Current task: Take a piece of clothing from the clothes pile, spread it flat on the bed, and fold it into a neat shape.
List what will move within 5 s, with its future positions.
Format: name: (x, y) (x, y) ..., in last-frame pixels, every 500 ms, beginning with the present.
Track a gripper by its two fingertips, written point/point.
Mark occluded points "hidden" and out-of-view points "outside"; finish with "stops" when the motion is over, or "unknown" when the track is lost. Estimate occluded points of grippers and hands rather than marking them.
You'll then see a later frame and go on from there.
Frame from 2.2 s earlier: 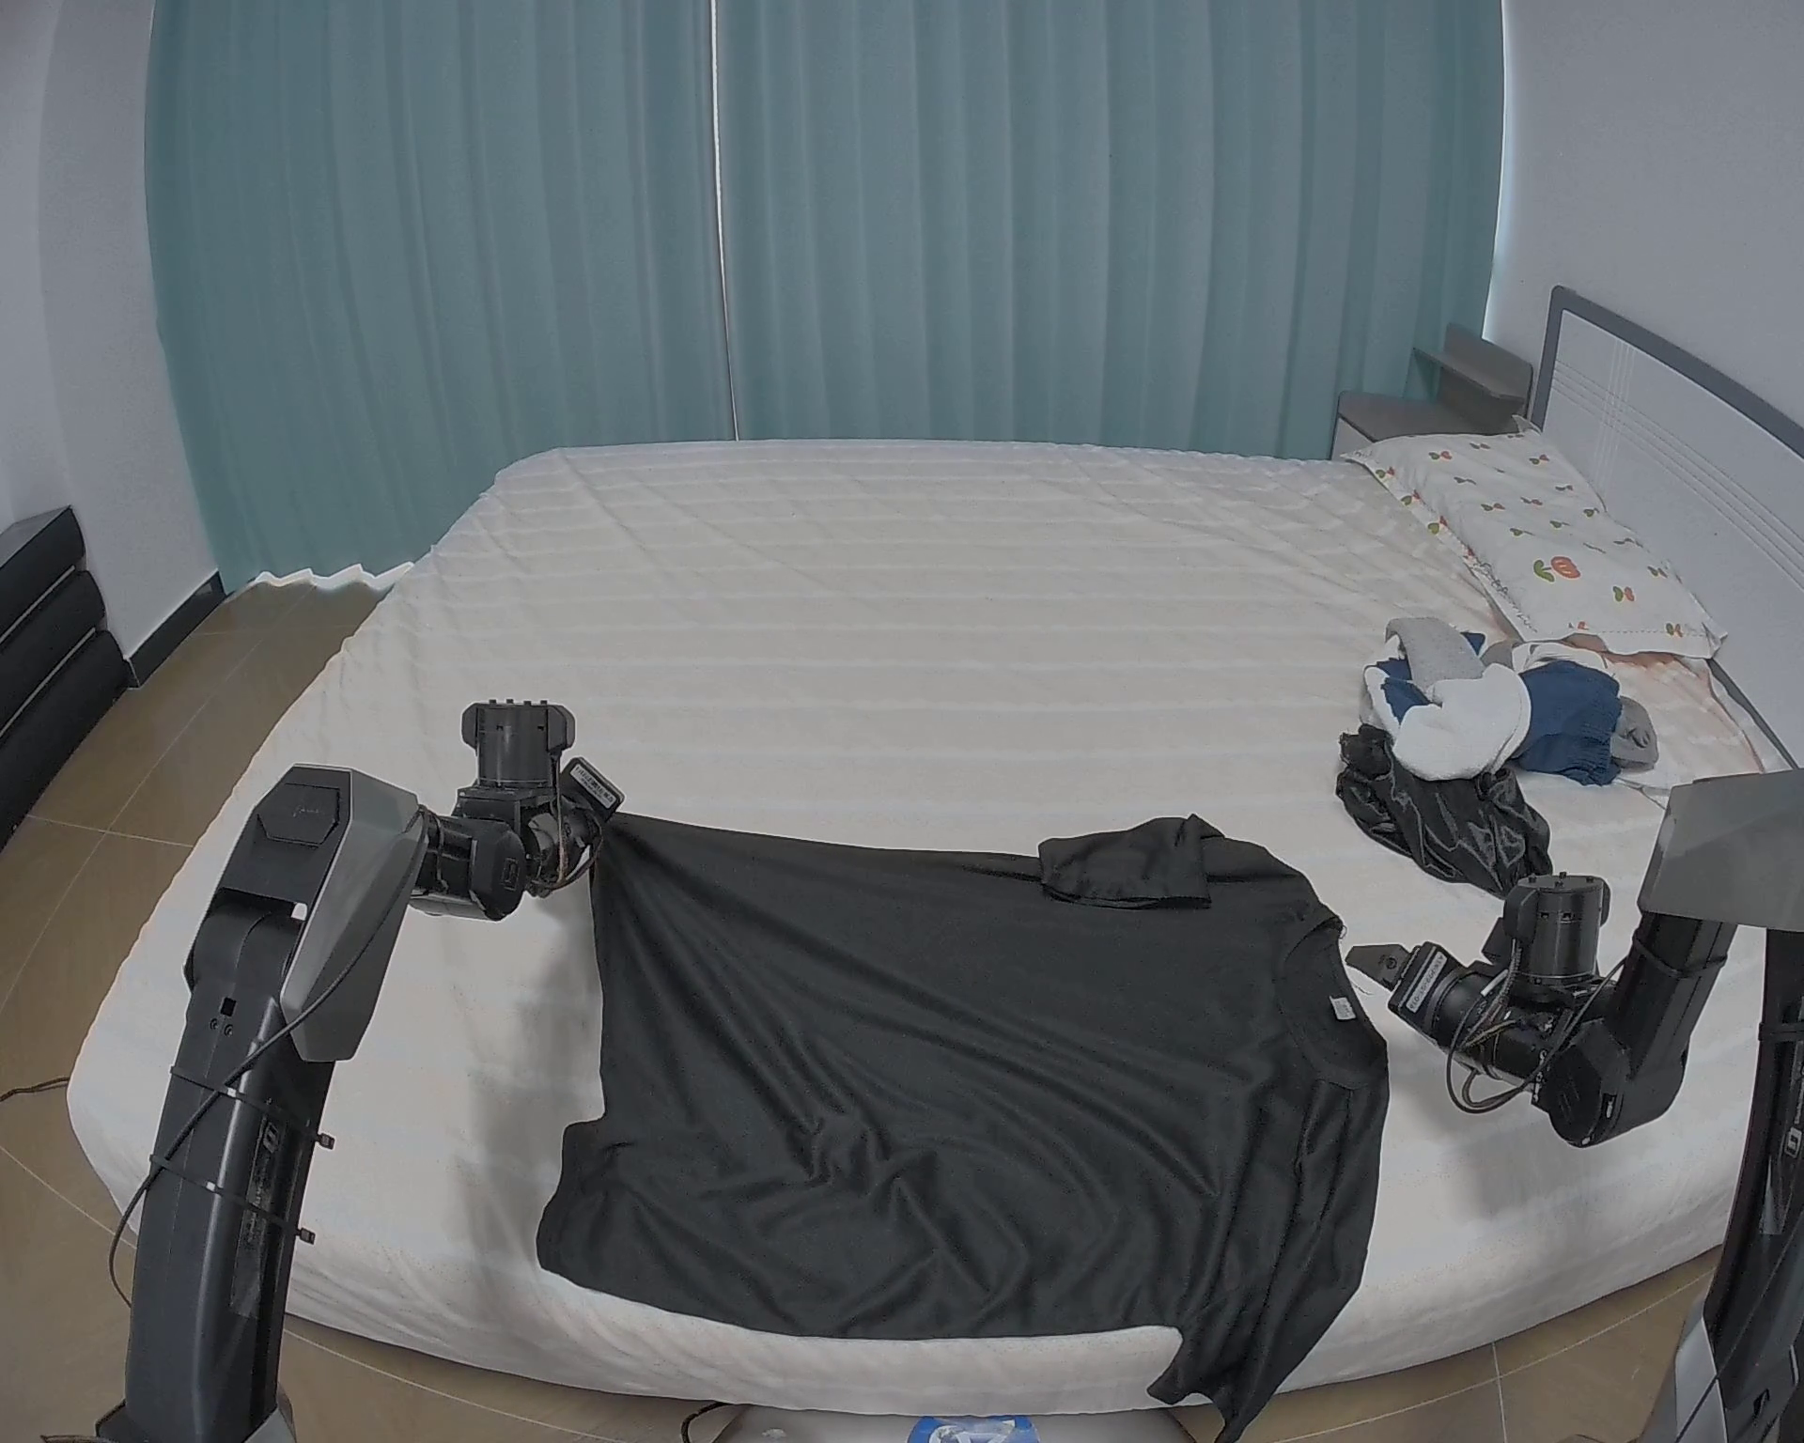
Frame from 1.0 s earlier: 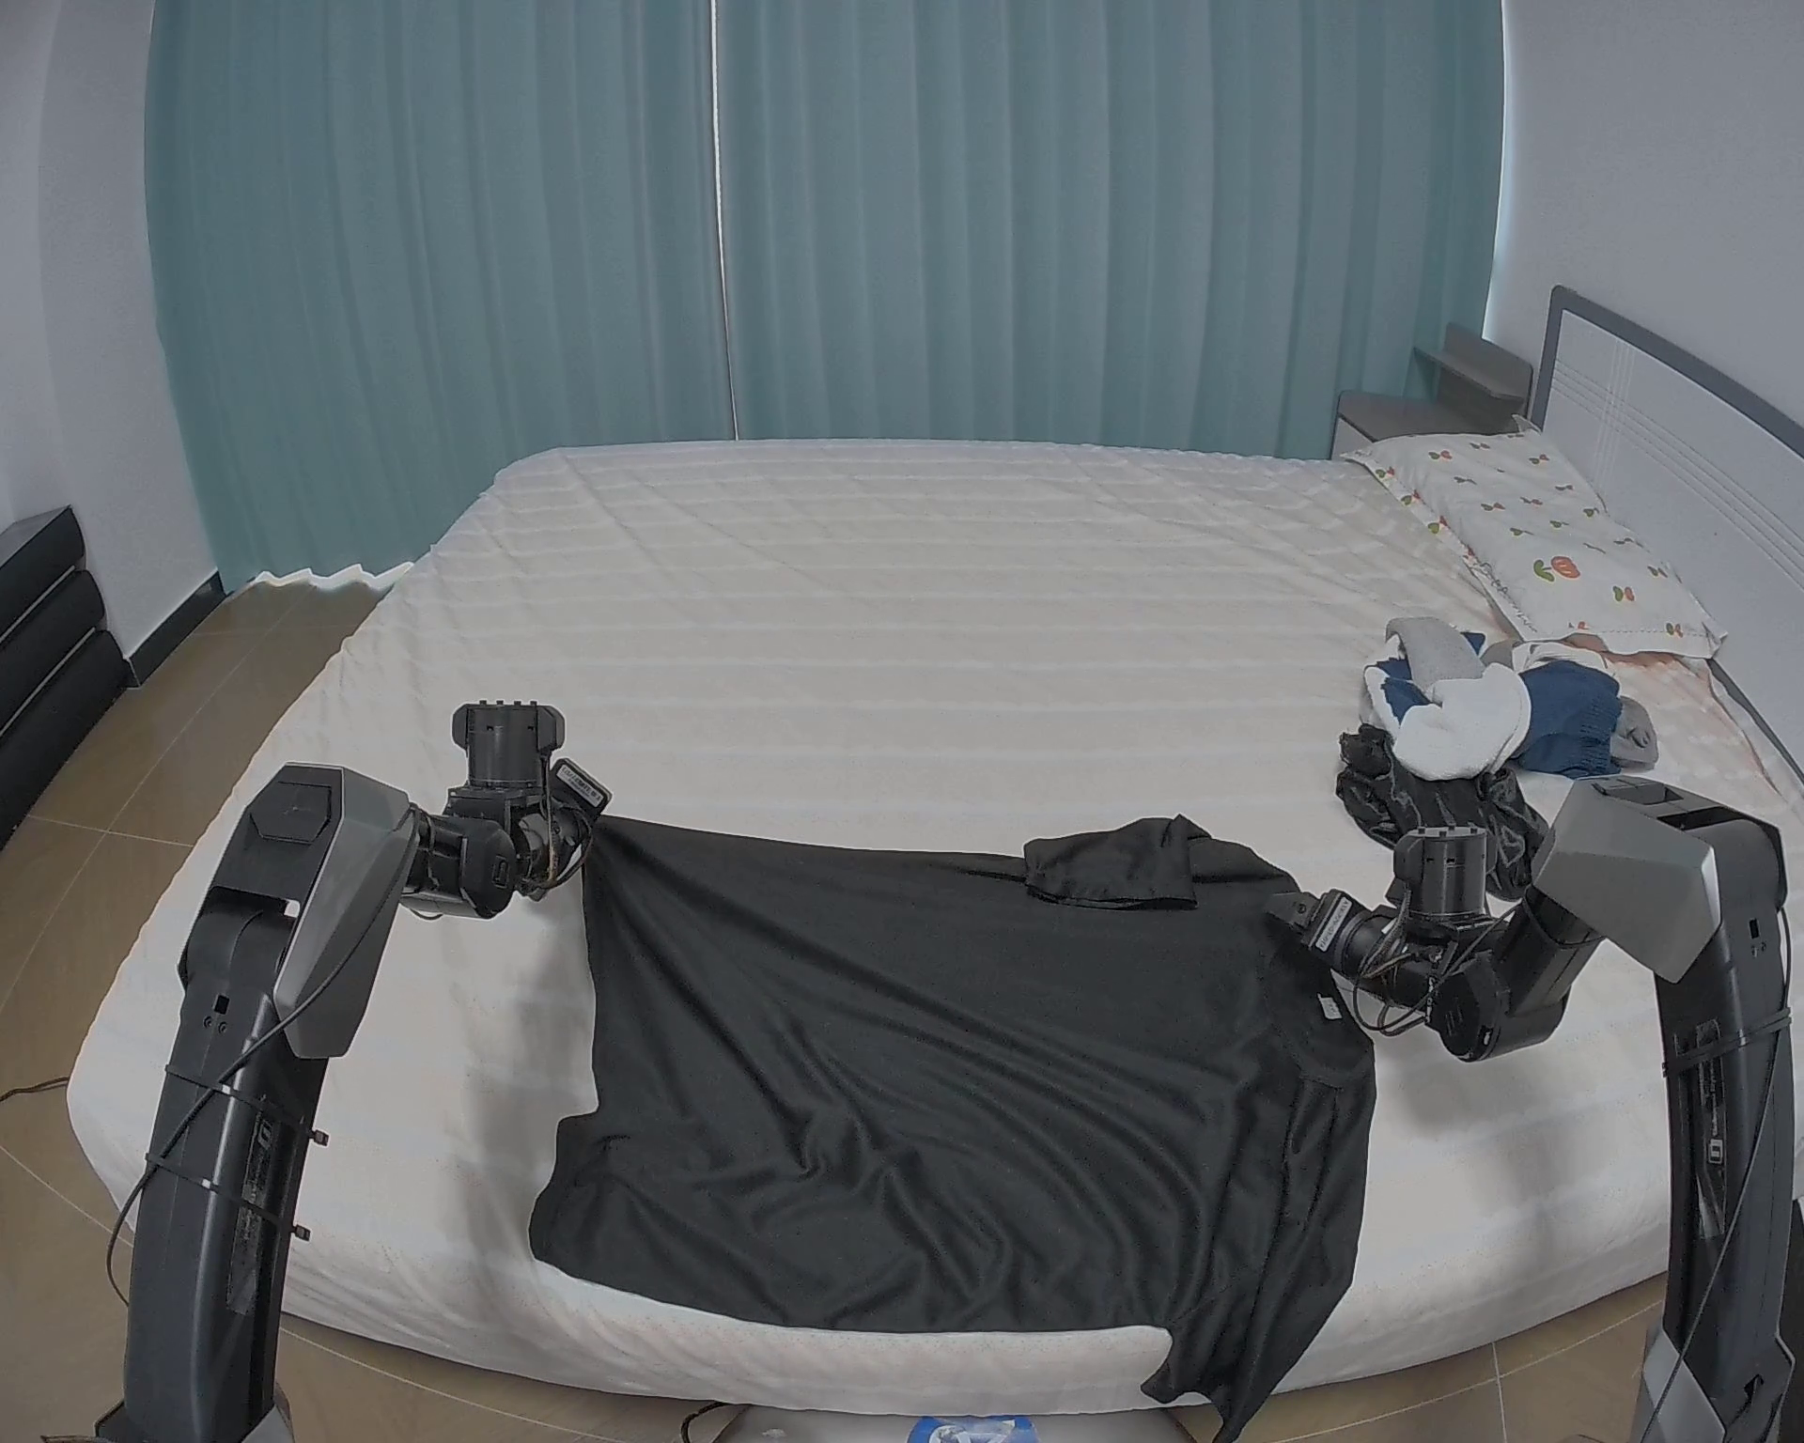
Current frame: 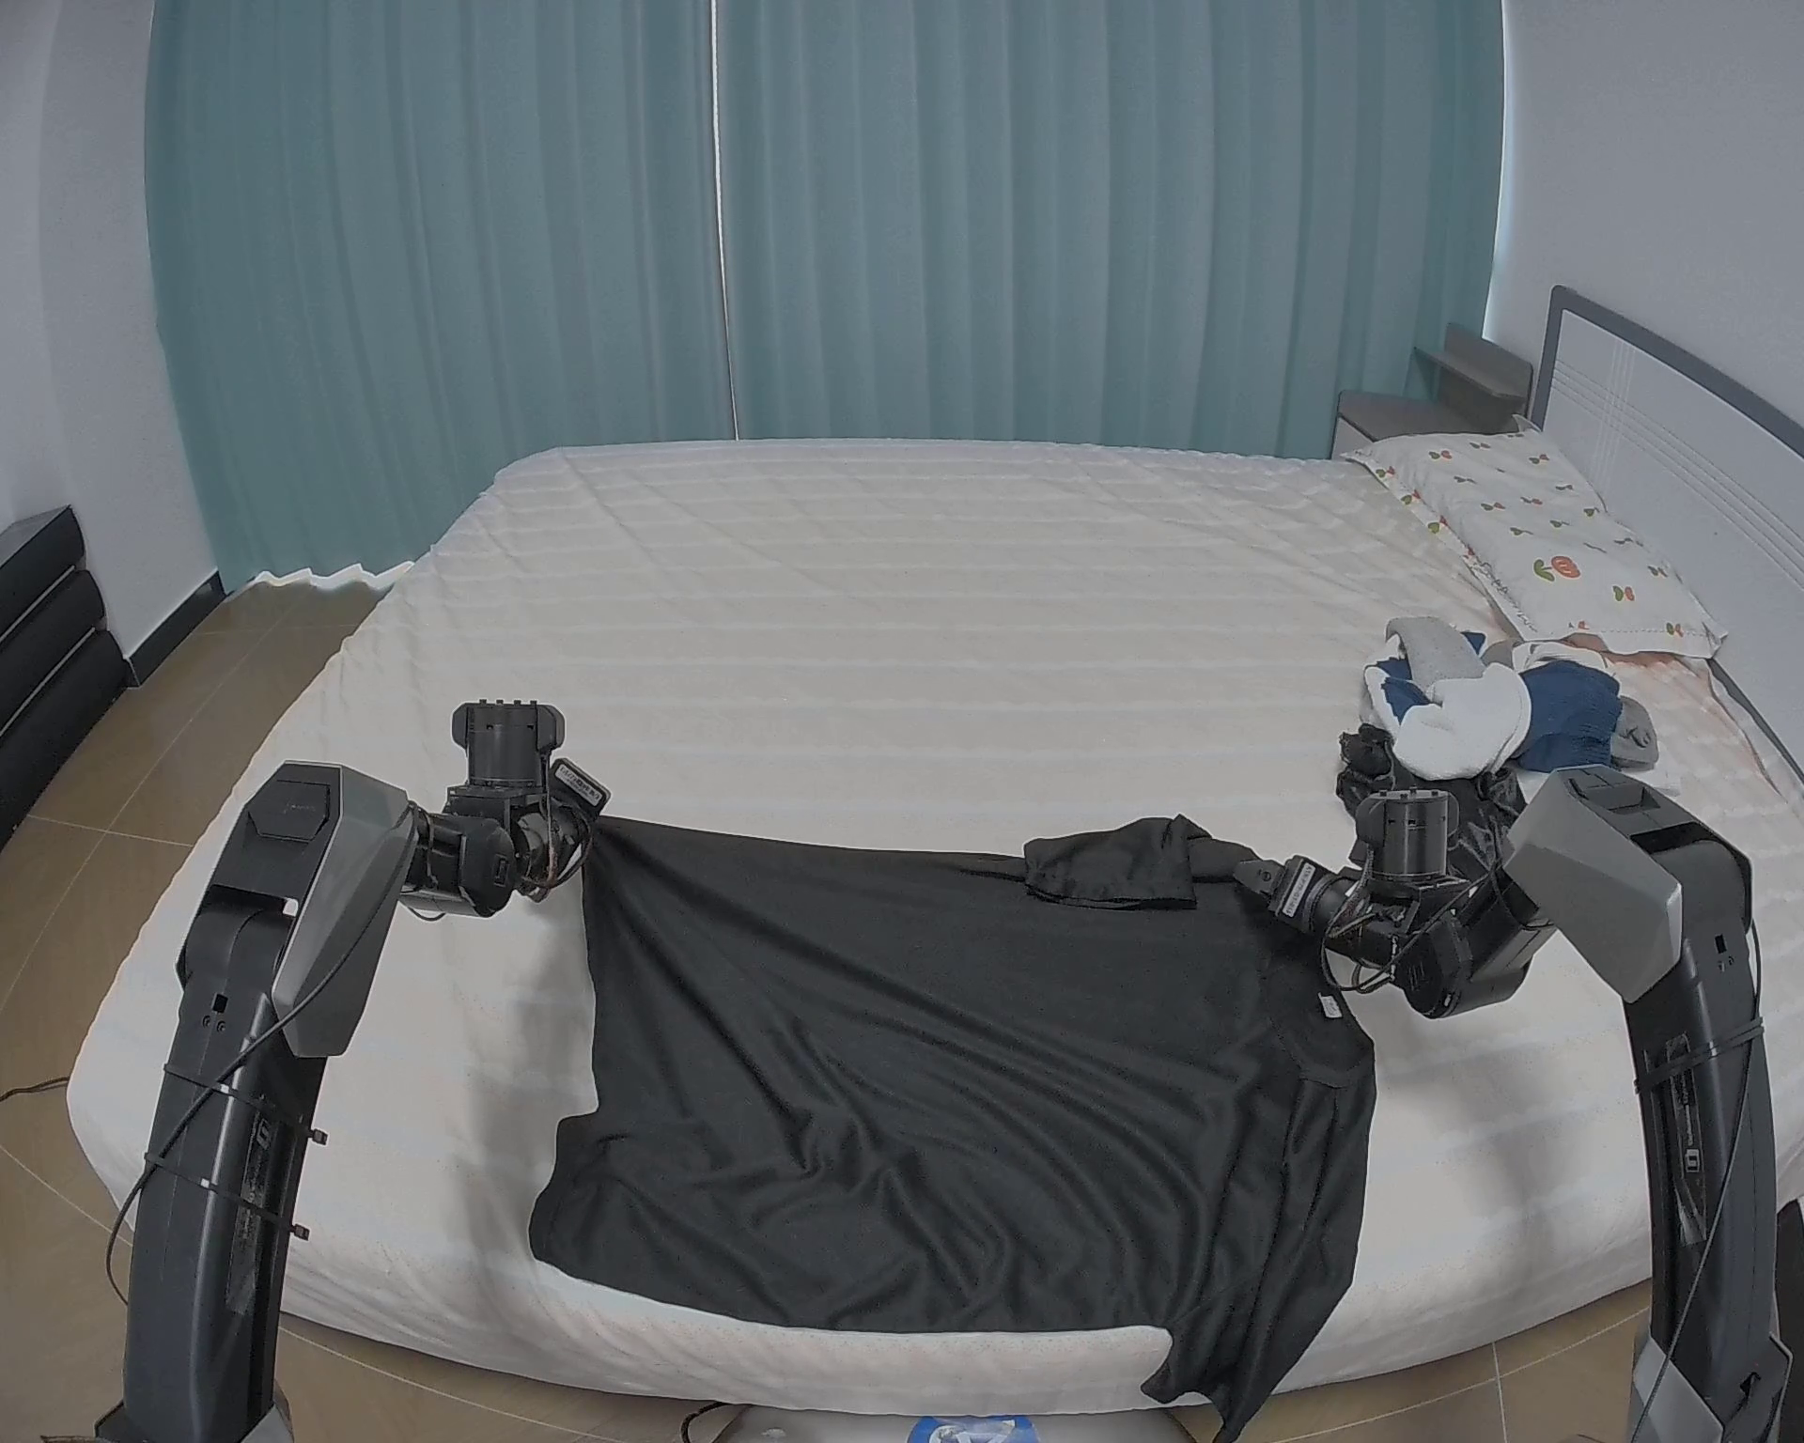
black T-shirt: (970, 1085) (970, 1082) (966, 1059) (963, 1047) (962, 1052) (960, 1050) (958, 1039) (956, 1028) (958, 1021) stops
robot's left gripper: (576, 820)/(580, 815) (576, 819)/(580, 814) (576, 817)/(580, 812) (583, 817)/(586, 811) (556, 858)/(610, 772) (535, 867)/(588, 771) (524, 1018)/(582, 911) (557, 1083)/(619, 977) (558, 1085)/(621, 979) (557, 1087)/(621, 981) (558, 1101)/(627, 1000)
robot's right gripper: (1247, 862)/(1324, 905) (1294, 849)/(1298, 852) (1322, 757)/(1326, 759) (1303, 771)/(1313, 776) (1276, 824)/(1356, 863) (1321, 916)/(1398, 970) (1327, 975)/(1397, 1033) (1297, 1116)/(1375, 1152) (1299, 1121)/(1347, 1148) (1346, 1127)/(1350, 1129) (1369, 1128)/(1397, 1143)

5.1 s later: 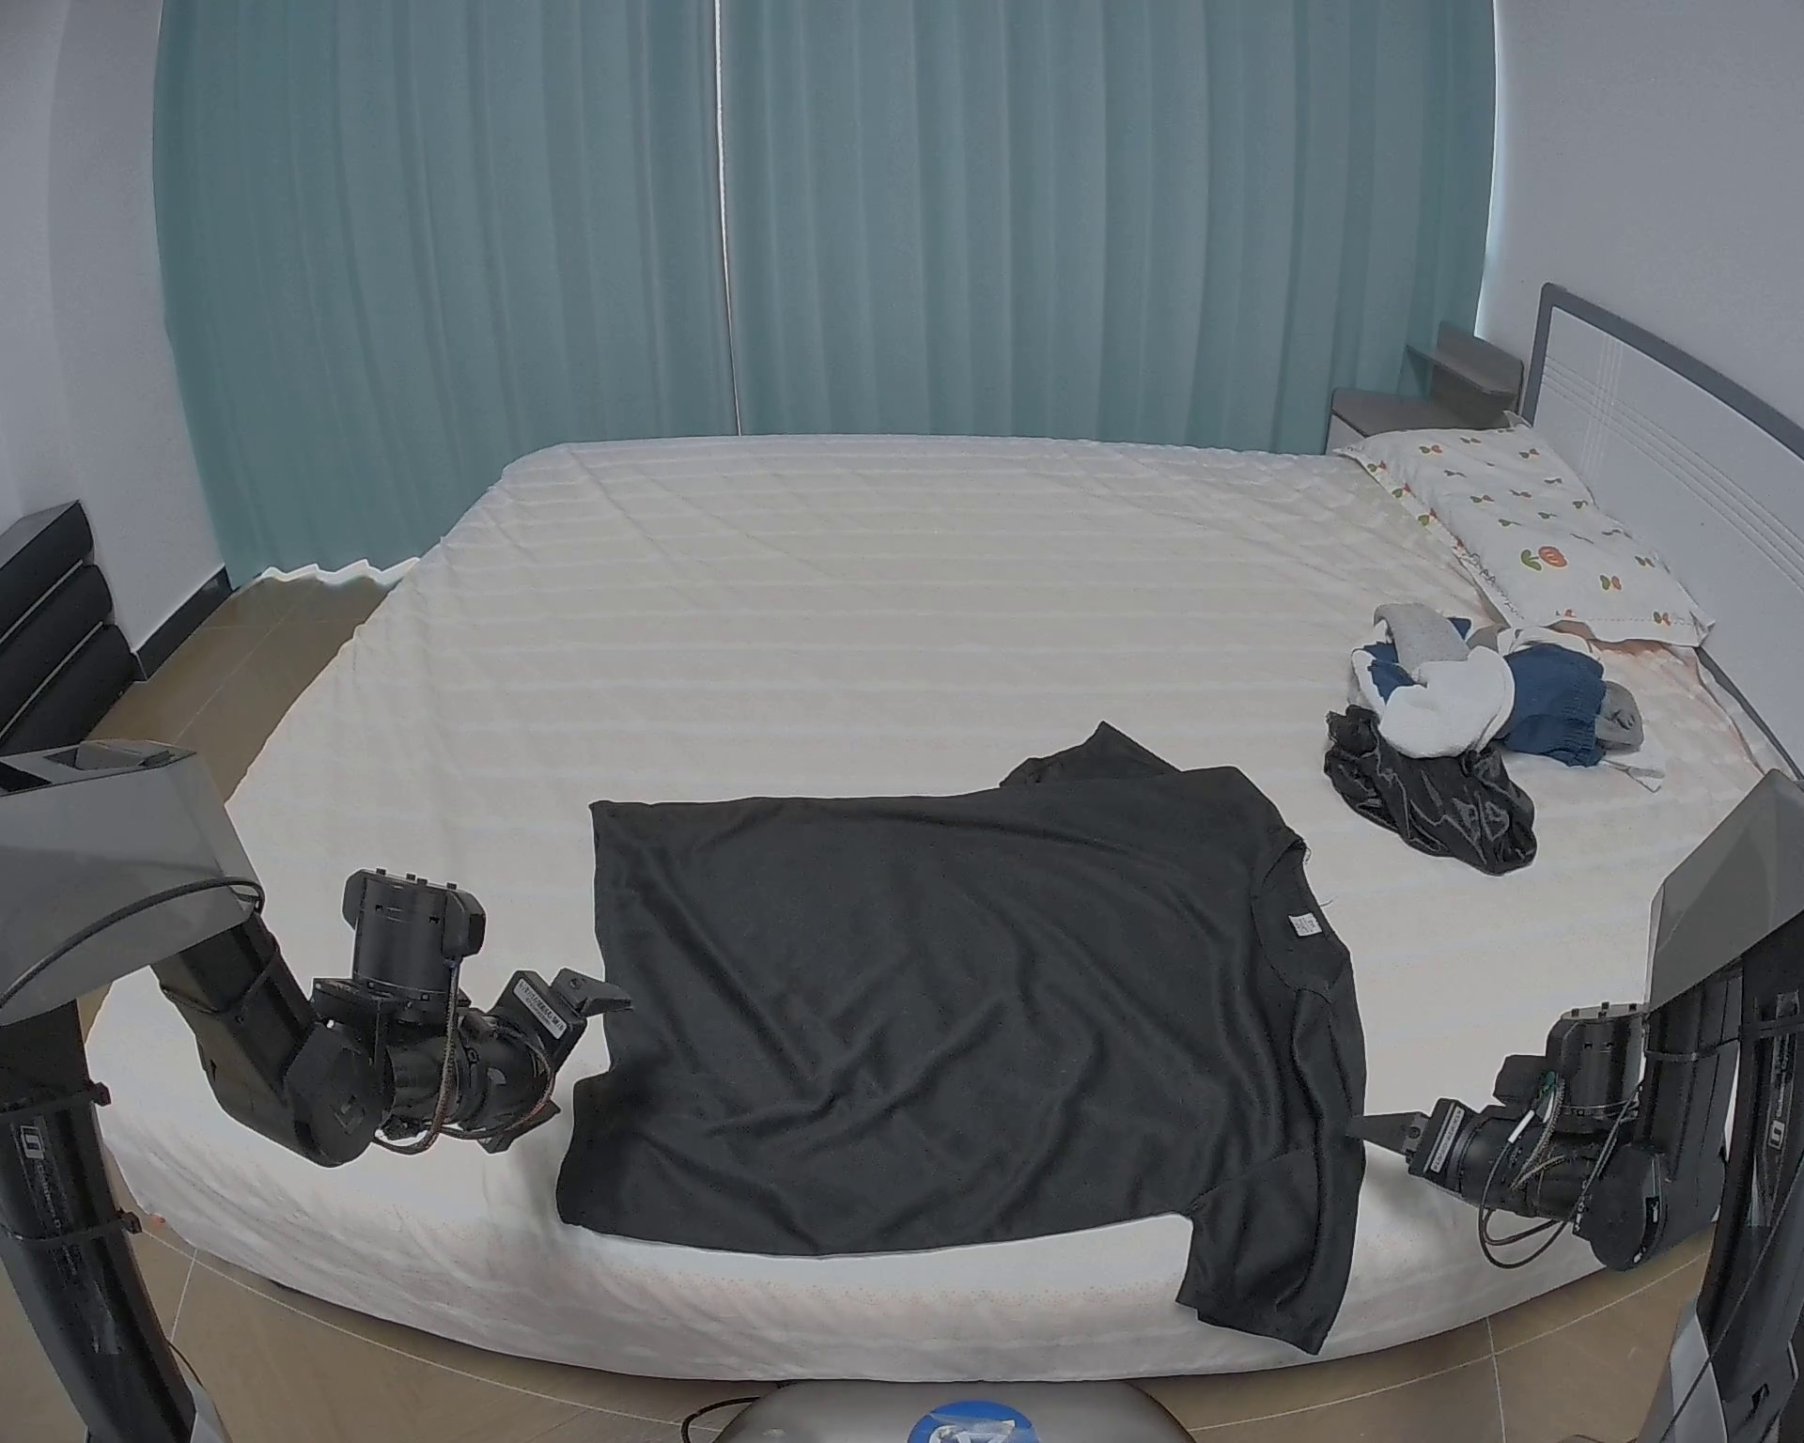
robot's left gripper: (558, 1102)/(627, 1001) (560, 1100)/(628, 999) (560, 1100)/(629, 999) (561, 1100)/(630, 999) (561, 1100)/(630, 999) (561, 1100)/(630, 999) (561, 1100)/(630, 999) (560, 1104)/(629, 1003) (539, 1200)/(645, 1145) (550, 1224)/(670, 1187) (571, 1220)/(578, 1219)
robot's right gripper: (1357, 1118)/(1413, 1148) (1300, 1083)/(1393, 1104) (1345, 1095)/(1441, 1108) (1455, 1079)/(1537, 1100) (1396, 1047)/(1479, 1066) (1321, 997)/(1406, 1014) (1387, 988)/(1392, 990) (1365, 982)/(1422, 1021) (1387, 968)/(1441, 1040) (1385, 1015)/(1438, 1086) (1370, 1100)/(1435, 1148)

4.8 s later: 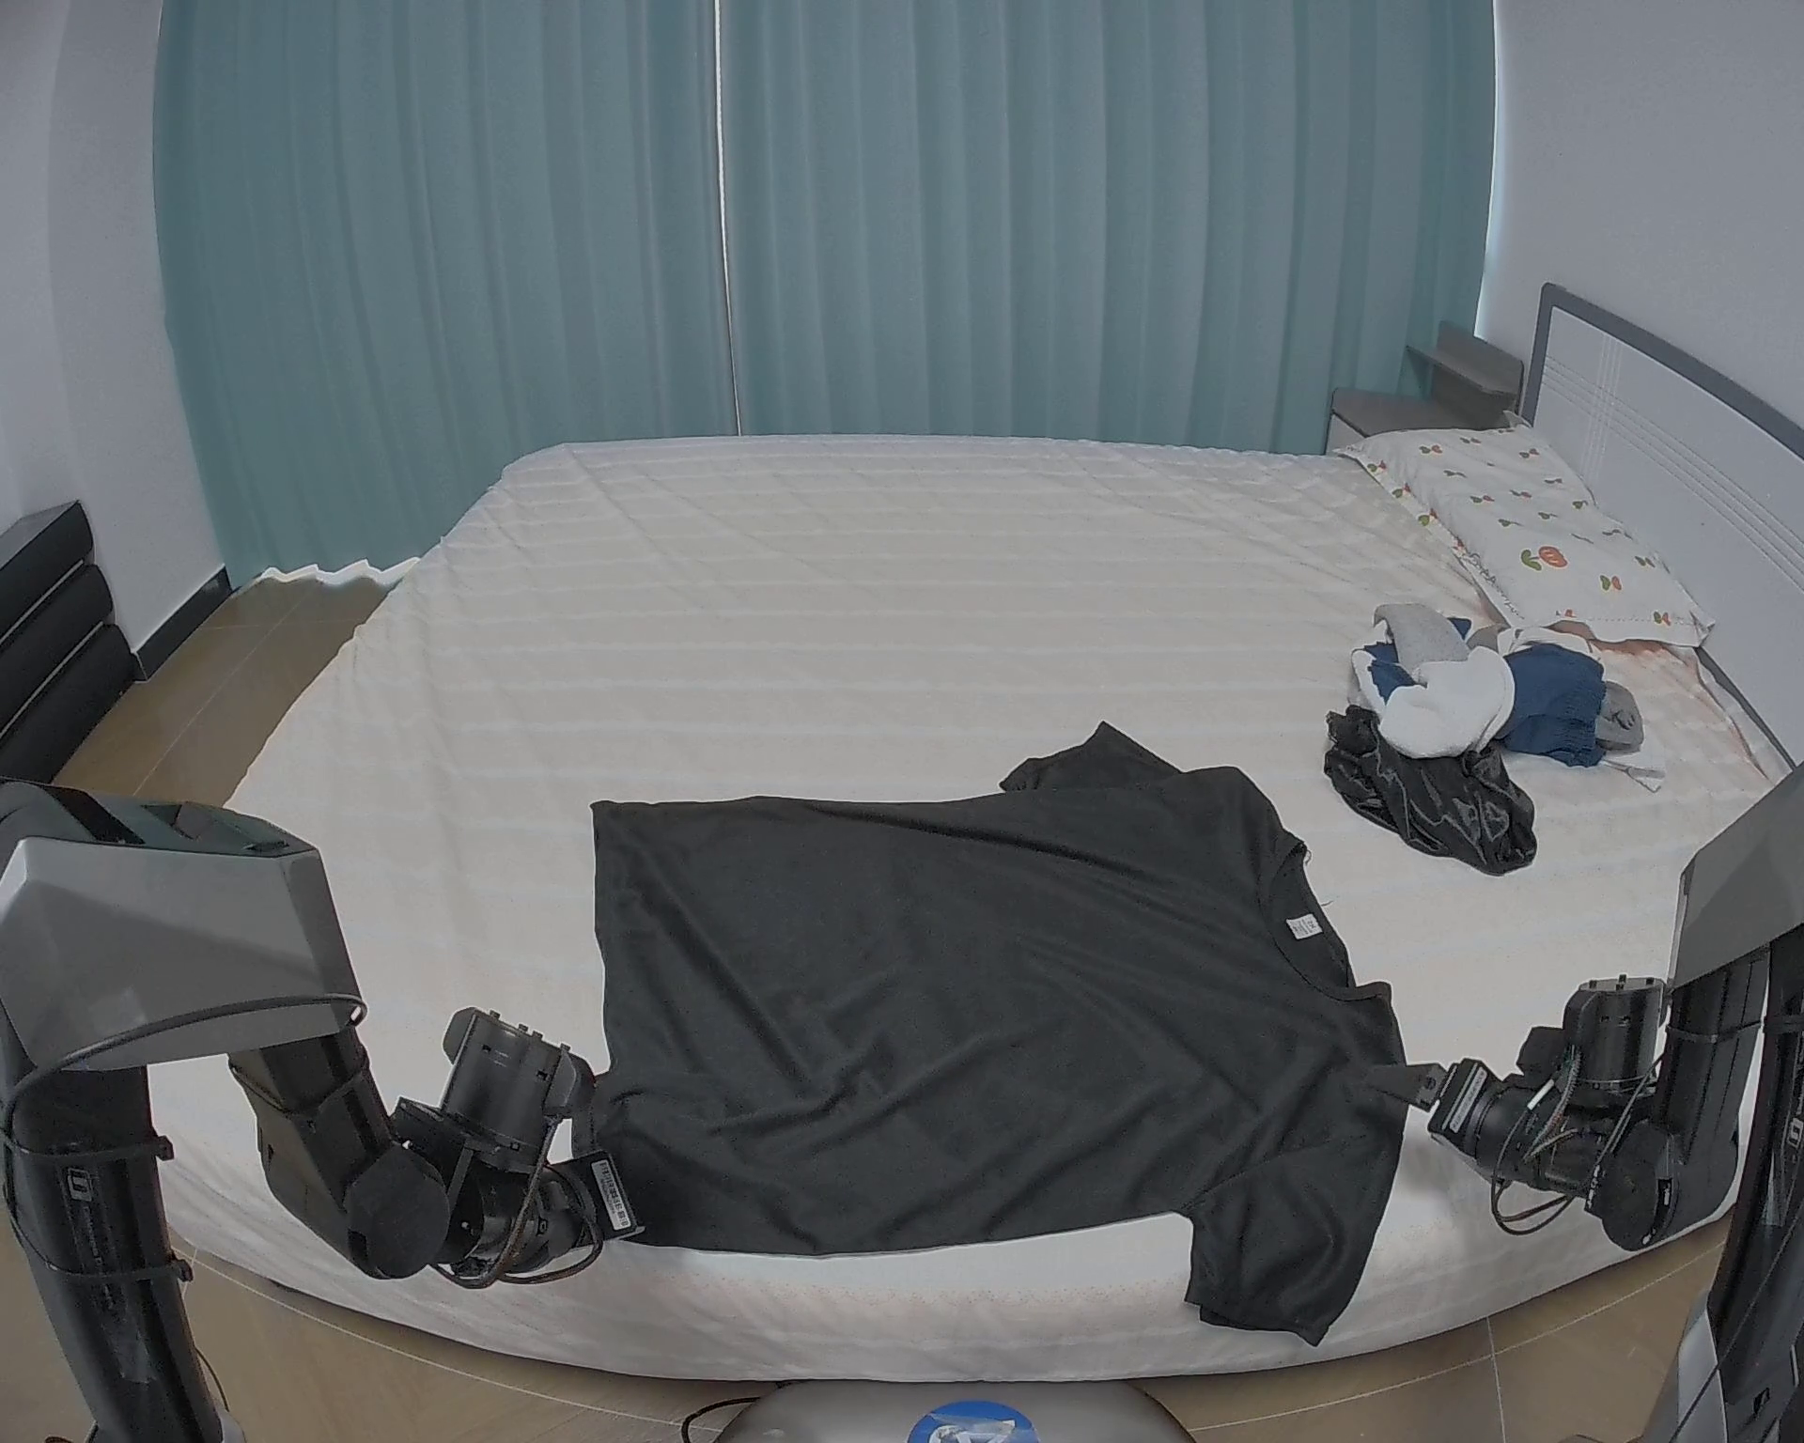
black T-shirt: (978, 1017) (973, 1020) (956, 1015) (955, 1014) (959, 1028) (961, 1044) (961, 1047) (963, 1048) (967, 1048) (990, 1074) (995, 1115)
robot's left gripper: (597, 1212)/(612, 1208) (543, 1235)/(550, 1233) (494, 1215)/(501, 1214) (491, 1206)/(498, 1205) (485, 1232)/(491, 1232) (474, 1254)/(482, 1253) (438, 1251)/(521, 1246) (436, 1196)/(561, 1165) (433, 1168)/(554, 1129) (469, 1134)/(573, 1060) (487, 1046)/(573, 953)
robot's right gripper: (1376, 1067)/(1439, 1121) (1355, 1109)/(1422, 1155) (1326, 1104)/(1394, 1147) (1348, 1092)/(1364, 1103) (1414, 1118)/(1418, 1120) (1419, 1166)/(1423, 1167) (1370, 1179)/(1437, 1192) (1384, 1087)/(1447, 1134) (1411, 1039)/(1457, 1103) stops

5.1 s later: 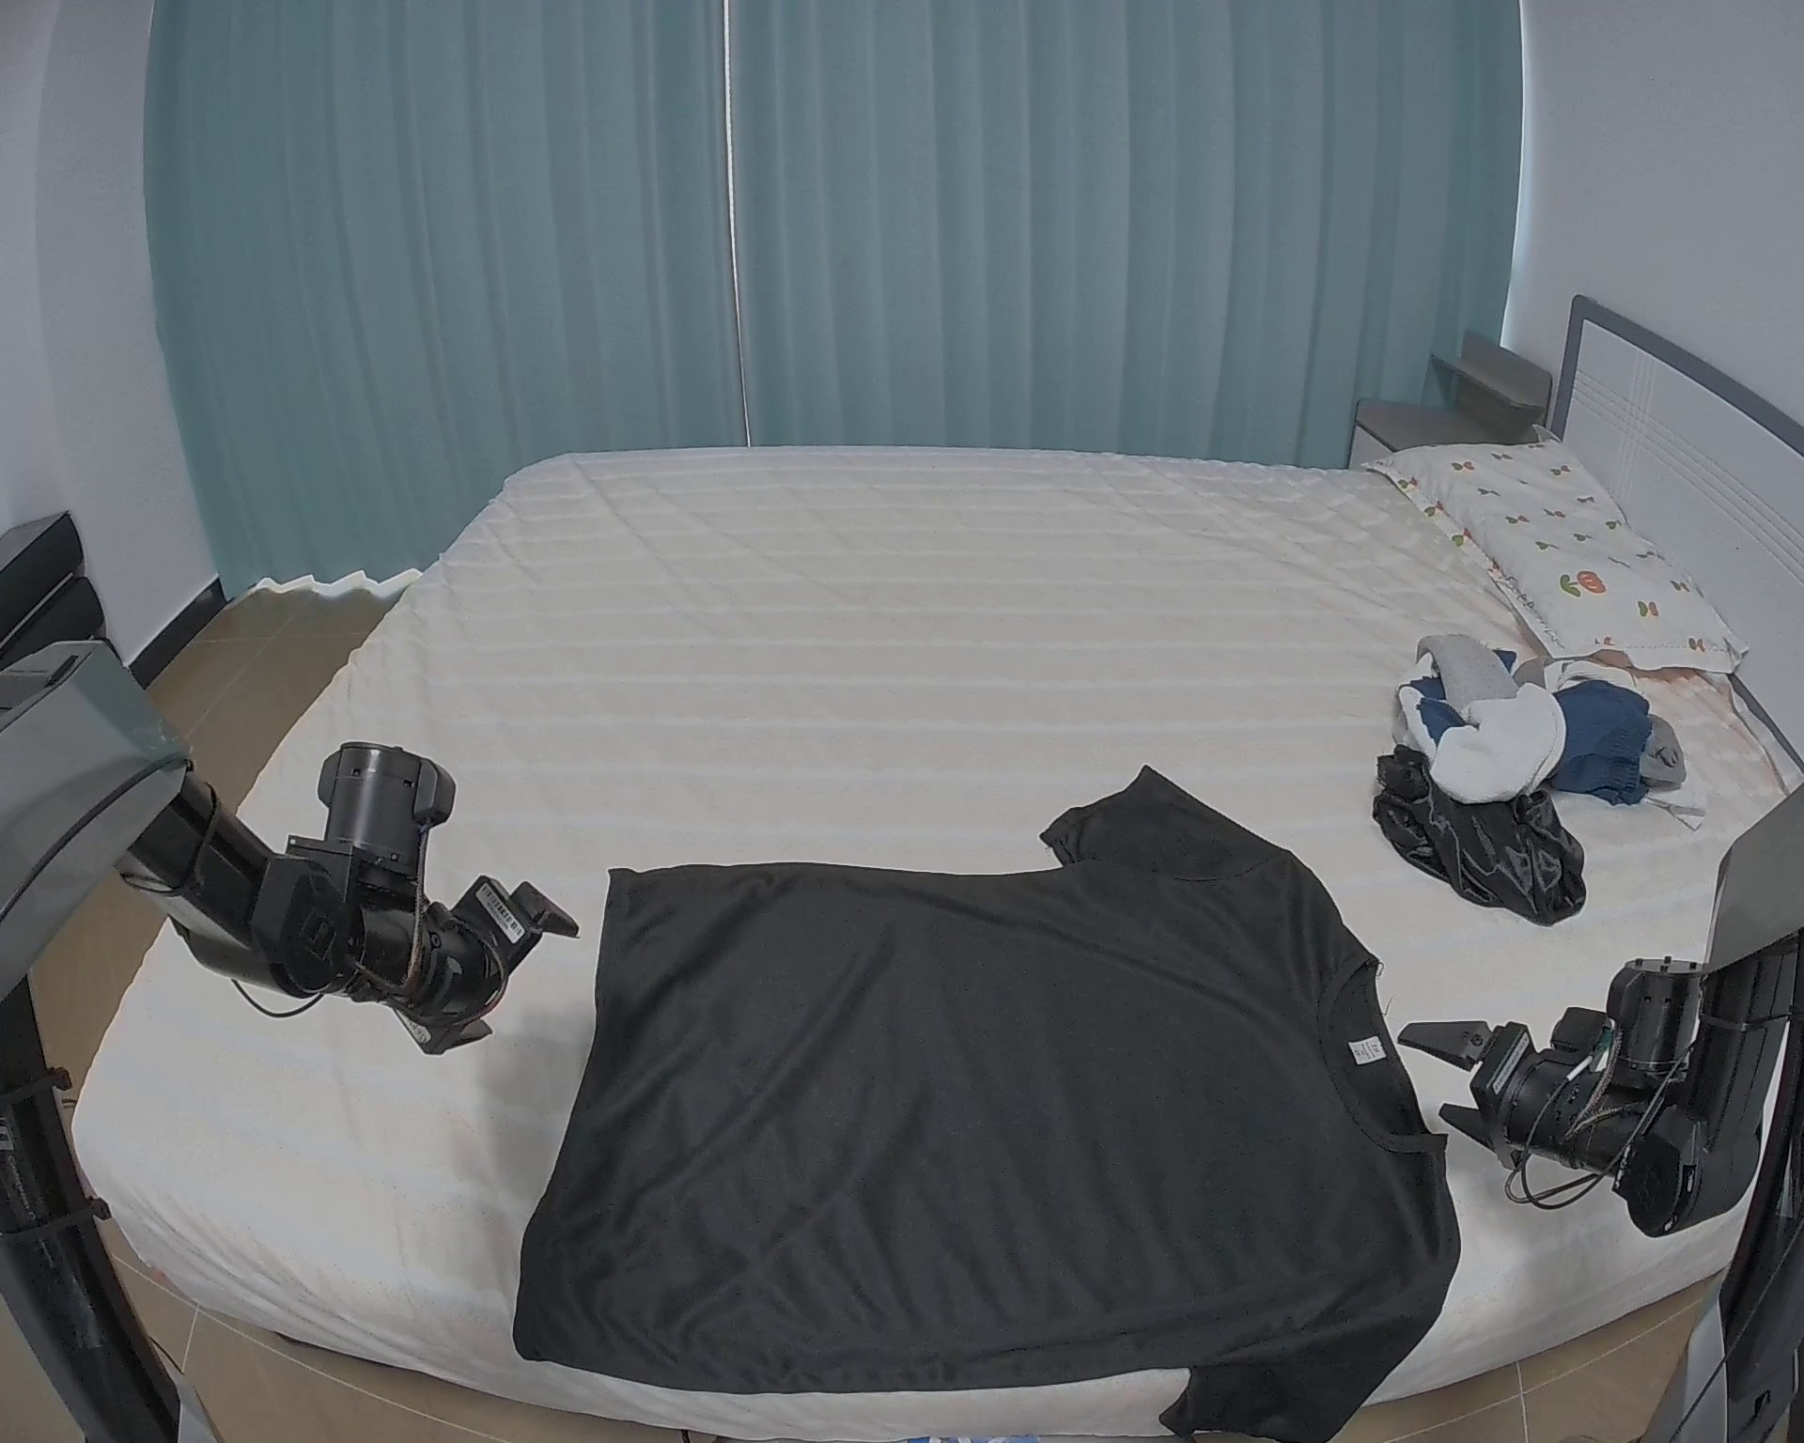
black T-shirt: (995, 1125) (995, 1122) (995, 1120) (995, 1118) (995, 1116) (987, 1110) (984, 1110) (984, 1113) (985, 1092) (986, 1056) (985, 1048)
robot's left gripper: (491, 1024)/(575, 930) (548, 893)/(620, 802) (590, 884)/(657, 803) (601, 898)/(665, 826) (611, 853)/(615, 849) (592, 830)/(596, 826) (581, 836)/(588, 826) (544, 888)/(602, 803) (525, 994)/(586, 897) (510, 1115)/(591, 1036) (509, 1187)/(615, 1155)

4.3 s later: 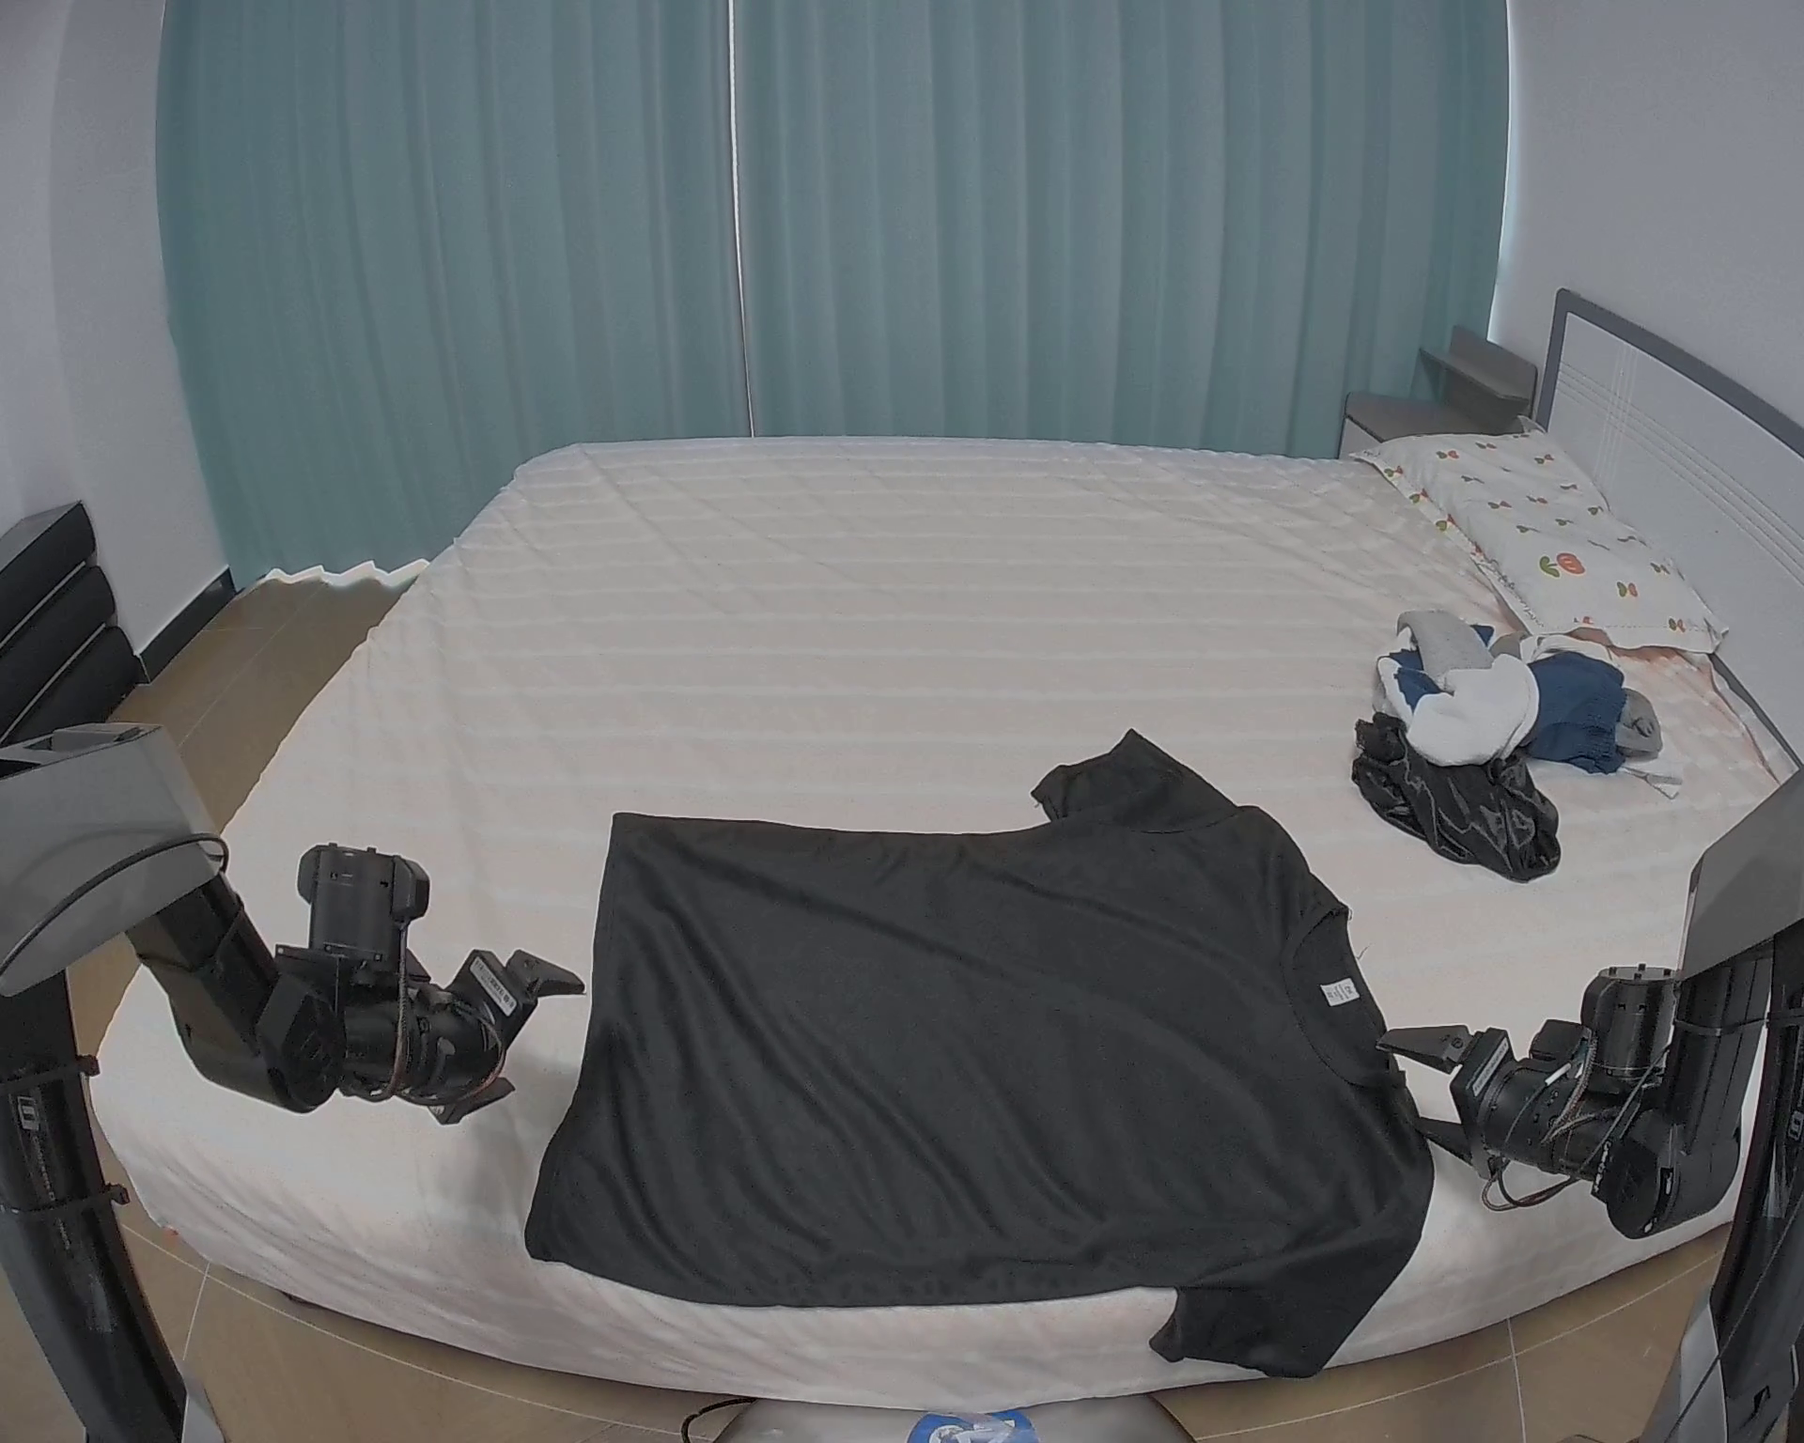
black T-shirt: (987, 1060) (986, 1051) (985, 1043) (984, 1034) (984, 1034) (986, 1028) (984, 1024) (984, 1018) (984, 1006) stops
robot's left gripper: (515, 1080)/(582, 984) (504, 1166)/(604, 1126) (524, 1195)/(636, 1173) (560, 1205)/(602, 1199) (555, 1197)/(561, 1196) (544, 1151)/(550, 1149) (540, 1143)/(546, 1141) (541, 1127)/(546, 1124) (540, 1106)/(546, 1102) stops
robot's right gripper: (1390, 1031)/(1424, 1113) (1391, 1032)/(1425, 1114) (1390, 1032)/(1424, 1114) (1391, 1031)/(1425, 1113) (1390, 1054)/(1436, 1120) (1382, 1108)/(1442, 1155) (1360, 1111)/(1411, 1142) (1373, 1050)/(1377, 1053) (1350, 977)/(1357, 980) (1339, 993)/(1409, 1037) (1330, 1129)/(1404, 1150)

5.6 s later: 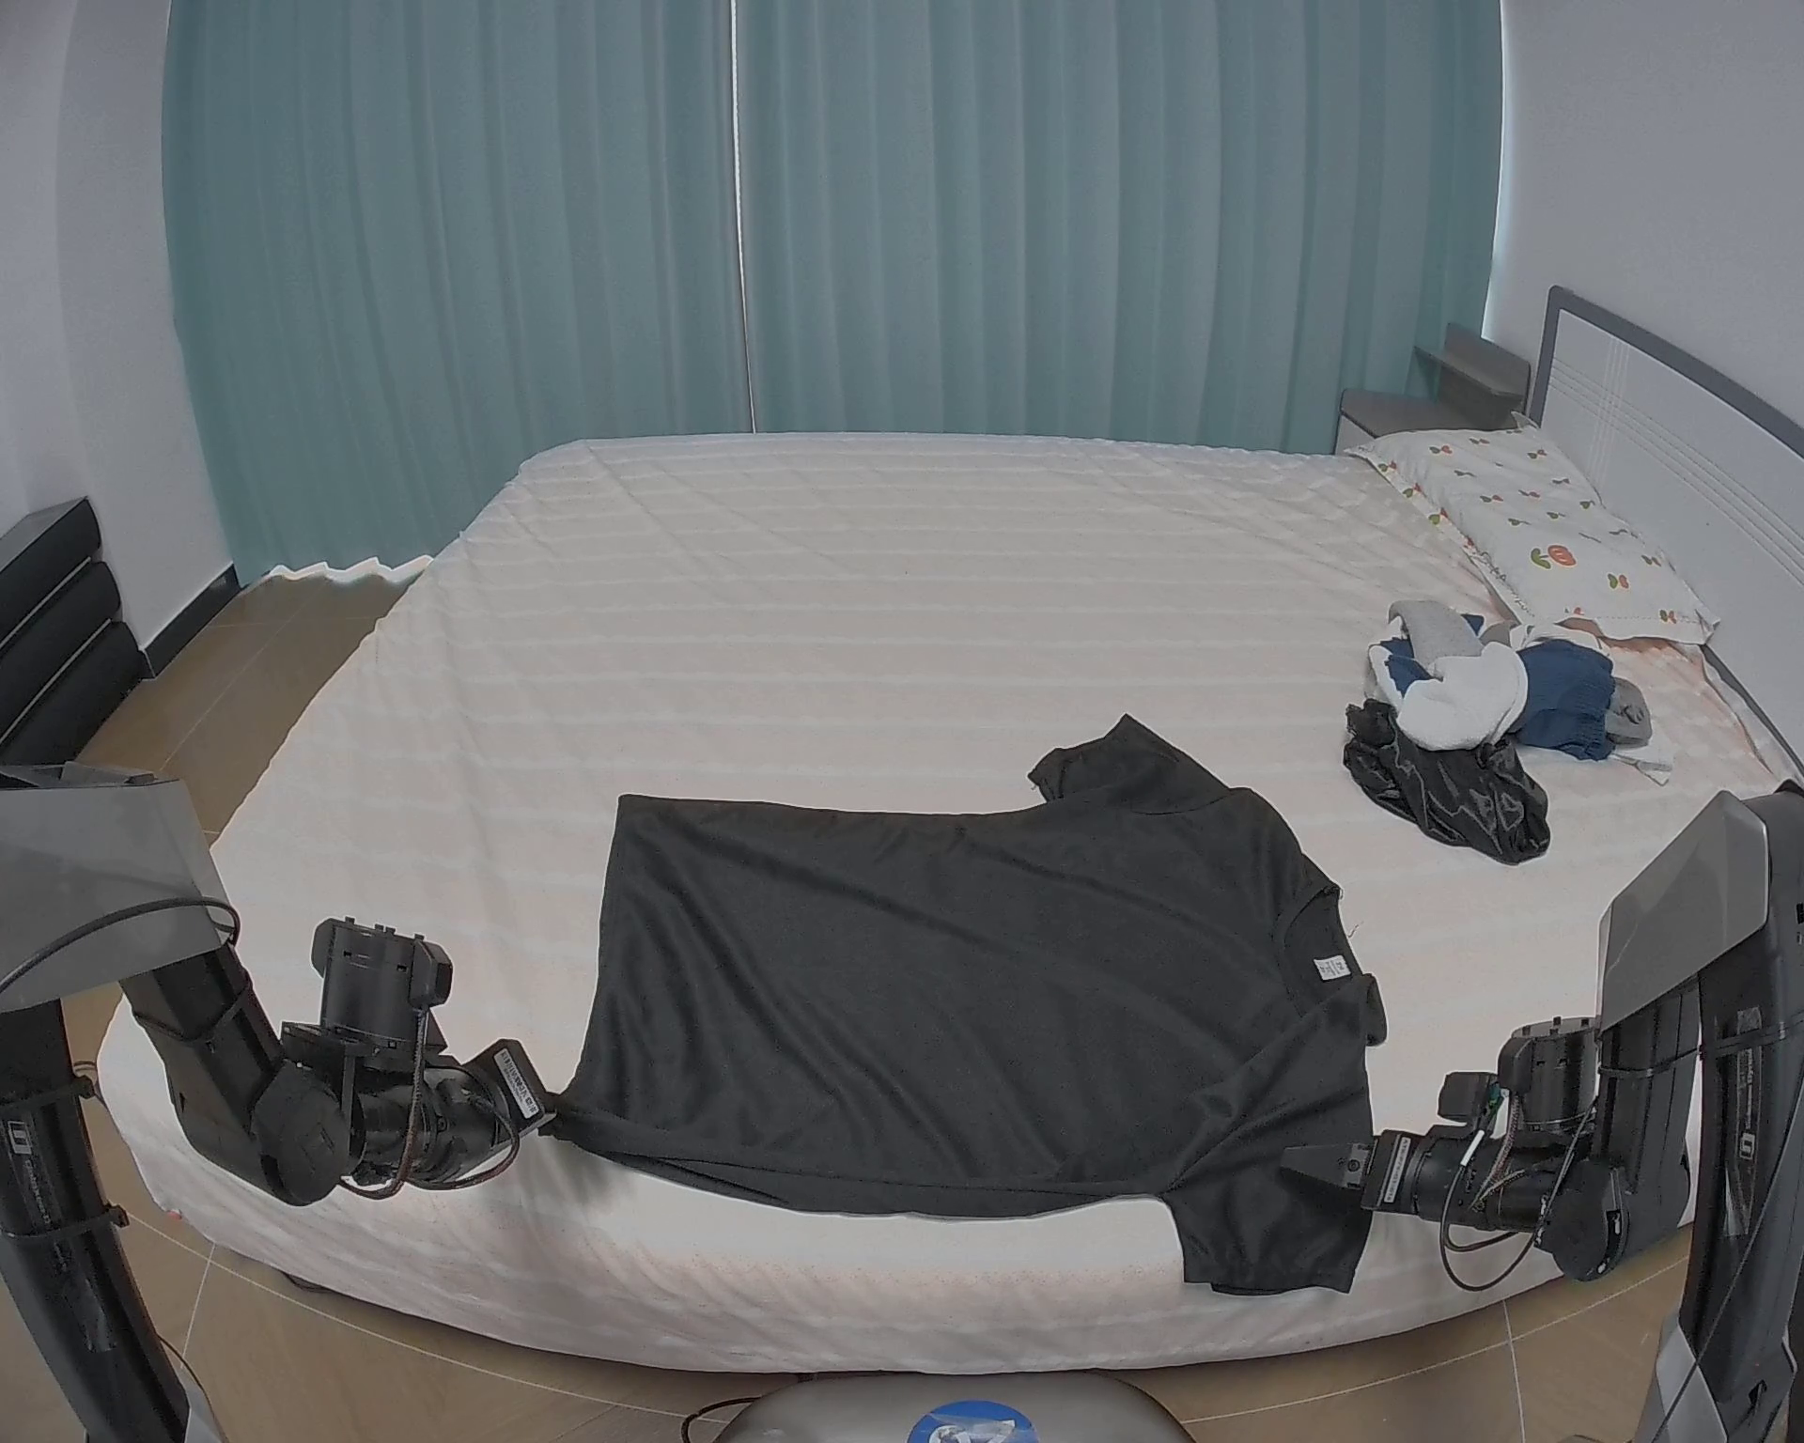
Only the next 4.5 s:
black T-shirt: (984, 1003) (984, 1003) (989, 1006) (987, 1018) (982, 1040) (976, 1064) (971, 1089) (972, 1054) (973, 1029) (973, 1020)
robot's left gripper: (542, 1110)/(547, 1107) (538, 1116)/(544, 1112) (523, 1128)/(528, 1126) (503, 1145)/(509, 1143) (478, 1210)/(484, 1210) (465, 1271)/(472, 1272) (454, 1303)/(461, 1305) (462, 1201)/(469, 1201) (465, 1113)/(471, 1111) (492, 1065)/(498, 1062)
robot's right gripper: (1290, 1147)/(1366, 1161) (1364, 1160)/(1368, 1161) (1400, 1170)/(1404, 1171) (1408, 1242)/(1413, 1242) (1429, 1262)/(1434, 1261) (1437, 1282)/(1442, 1282) (1449, 1295)/(1454, 1294) (1459, 1179)/(1464, 1179) (1453, 1091)/(1458, 1092) (1430, 1069)/(1434, 1069)

